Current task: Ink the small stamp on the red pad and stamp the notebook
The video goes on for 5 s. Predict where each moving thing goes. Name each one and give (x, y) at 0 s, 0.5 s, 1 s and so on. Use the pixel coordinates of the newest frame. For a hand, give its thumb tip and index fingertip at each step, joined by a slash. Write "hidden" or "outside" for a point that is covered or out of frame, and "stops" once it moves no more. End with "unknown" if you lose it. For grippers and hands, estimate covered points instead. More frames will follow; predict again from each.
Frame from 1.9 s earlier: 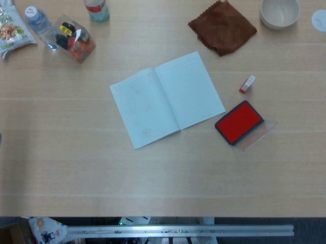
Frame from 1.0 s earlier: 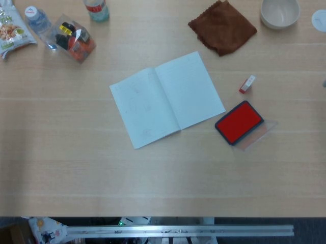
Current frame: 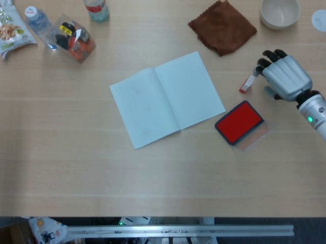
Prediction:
small red and white stamp: (247, 84) (247, 84) (247, 84) (247, 84) (244, 86) (248, 105) (249, 113) (248, 114) (248, 113) (248, 113) (228, 108)
five-fingered robot hand: (266, 88)/(255, 75) (256, 86)/(244, 73) (254, 88)/(244, 75) (253, 87)/(246, 78) (249, 88)/(245, 81) (253, 106)/(248, 100) (254, 115)/(249, 109) (252, 115)/(247, 109) (251, 115)/(247, 109) (251, 116)/(247, 109) (232, 110)/(227, 103)

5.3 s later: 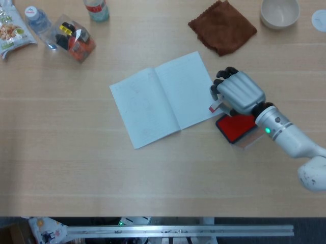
small red and white stamp: (216, 105) (211, 107) (209, 106) (209, 105) (209, 105) (210, 99) (235, 85) (253, 82) (252, 84) stops
five-fingered robot hand: (221, 106)/(216, 100) (216, 108)/(211, 102) (214, 107)/(208, 102) (213, 106)/(207, 101) (213, 106)/(207, 100) (215, 100)/(209, 94) (239, 88)/(234, 81) (256, 84)/(252, 77) (256, 86)/(252, 79) (256, 88)/(251, 80) (256, 90)/(251, 78)

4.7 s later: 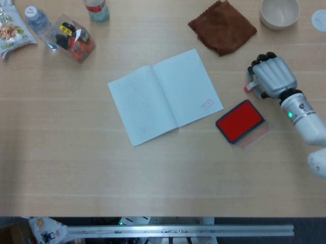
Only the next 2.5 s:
five-fingered robot hand: (256, 89)/(252, 81) (257, 90)/(250, 77) (269, 87)/(258, 62) (296, 84)/(286, 58) (325, 83)/(321, 65) outside

